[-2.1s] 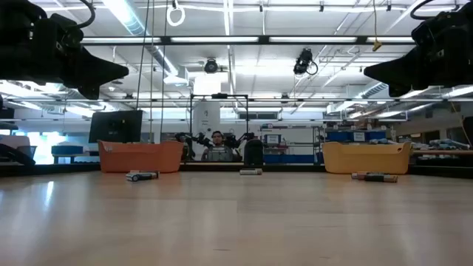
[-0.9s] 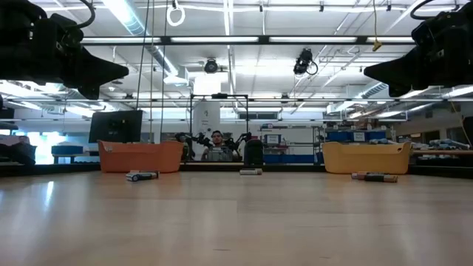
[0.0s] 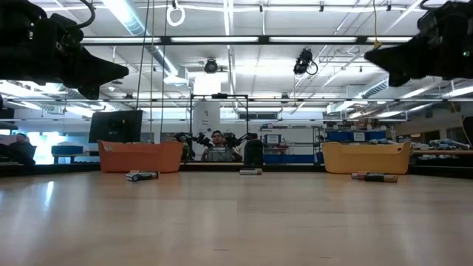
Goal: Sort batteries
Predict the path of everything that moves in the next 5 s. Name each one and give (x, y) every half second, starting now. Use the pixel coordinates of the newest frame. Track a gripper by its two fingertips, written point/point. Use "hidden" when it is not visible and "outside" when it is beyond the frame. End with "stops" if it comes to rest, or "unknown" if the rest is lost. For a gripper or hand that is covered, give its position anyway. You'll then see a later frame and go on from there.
black and copper battery: (367, 176) (367, 176) (367, 176) (367, 176) (367, 176) (367, 176) (367, 176) (362, 156) (356, 132) (350, 108) hidden
robot's right gripper: (365, 55)/(364, 56) (371, 15)/(371, 16) (334, 38)/(334, 39) (350, 110)/(351, 112) (364, 155)/(368, 156) (355, 172)/(360, 172) (357, 182)/(361, 181) (360, 182)/(361, 182) (361, 164)/(362, 164) (342, 109)/(343, 109) (350, 126)/(352, 126)

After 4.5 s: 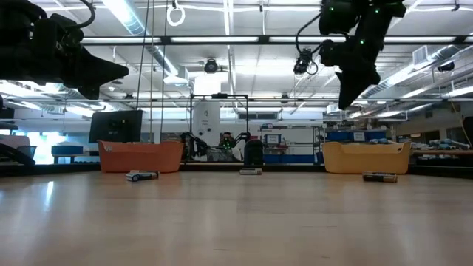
robot's left gripper: (127, 73)/(127, 72) (127, 73)/(127, 72) (128, 67)/(127, 66) (128, 62)/(127, 62) (132, 65)/(132, 64) (158, 64)/(158, 63) (173, 82)/(172, 81) (151, 144)/(152, 143) (152, 161)/(159, 157) (144, 161)/(152, 158) (145, 161)/(154, 159)
robot's right gripper: (342, 109)/(343, 109) (350, 126)/(352, 126) (352, 165)/(354, 164) (347, 162)/(350, 162) (344, 144)/(348, 144) (310, 121)/(310, 121) (310, 123)/(310, 123) (308, 116)/(308, 117) stops

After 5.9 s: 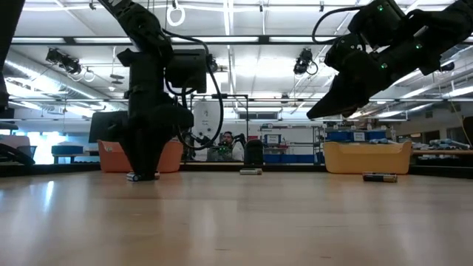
black battery: (146, 177) (146, 177) (152, 177) (175, 155) (178, 127) (158, 134) hidden hidden hidden hidden hidden
robot's left gripper: (139, 180)/(147, 179) (143, 180)/(149, 180) (145, 181)/(147, 180) (172, 164)/(173, 163) (172, 129)/(173, 129) (149, 132)/(150, 132) (139, 154)/(140, 154) (143, 157)/(146, 158) (142, 147)/(147, 149) (184, 105)/(187, 106) (218, 88)/(219, 88)
robot's right gripper: (308, 116)/(308, 116) (308, 116)/(308, 116) (307, 115)/(307, 115) (305, 111)/(305, 111) (304, 109)/(304, 110) (304, 109)/(304, 110) (303, 109)/(303, 109) (303, 109)/(303, 109) (303, 108)/(303, 109) (299, 99)/(299, 100) (301, 95)/(301, 95)

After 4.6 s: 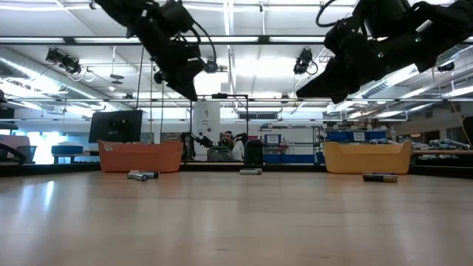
robot's left gripper: (192, 101)/(195, 101) (219, 87)/(220, 87) (220, 83)/(221, 83) (220, 82)/(221, 81) (220, 83)/(220, 82) (220, 83)/(220, 83) (220, 84)/(220, 83) (220, 84)/(220, 83) (220, 84)/(220, 83) (220, 84)/(220, 83) (224, 72)/(224, 71)
robot's right gripper: (297, 94)/(297, 94) (304, 103)/(304, 103) (381, 108)/(379, 110) outside outside outside outside outside outside outside outside/(456, 140)

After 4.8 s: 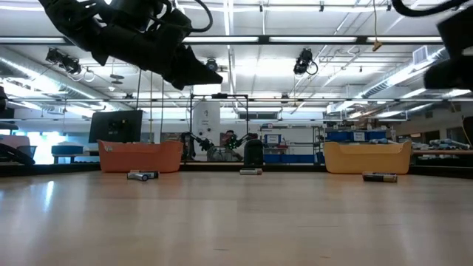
black and copper battery: hidden (381, 124) (287, 92) (264, 51) (245, 19) (241, 12) (240, 9) (229, 10) (214, 12) (200, 14) (97, 29)
robot's left gripper: (221, 80)/(221, 79) (224, 71)/(224, 70) (226, 61)/(226, 60) (226, 48)/(225, 41) (230, 35)/(226, 12) (247, 29)/(244, 3) (249, 21)/outside (247, 8)/(245, 3) (245, 5)/outside (216, 9)/(214, 4) (121, 31)/(117, 26)
robot's right gripper: outside (382, 130)/(357, 121) (290, 104)/(280, 94) (266, 67)/(263, 56) (245, 26)/(245, 14) (241, 17)/(242, 5) (240, 16)/(240, 4) (239, 16)/(239, 4) (241, 12)/outside (265, 39)/(264, 37) (267, 90)/(267, 90)

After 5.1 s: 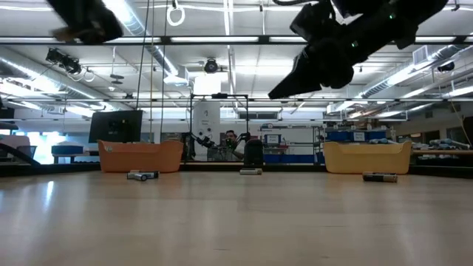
robot's left gripper: (82, 36)/(76, 30) outside outside outside outside outside outside outside (117, 37)/(116, 37) (190, 46)/(190, 46) (189, 53)/(189, 53)
robot's right gripper: (270, 96)/(270, 96) (274, 103)/(274, 103) (274, 103)/(274, 103) (274, 103)/(274, 103) (274, 104)/(274, 103) (272, 103)/(272, 102) (272, 103)/(272, 102) (271, 102)/(271, 102) (284, 113)/(284, 113) (285, 115)/(285, 115) (318, 134)/(318, 134)

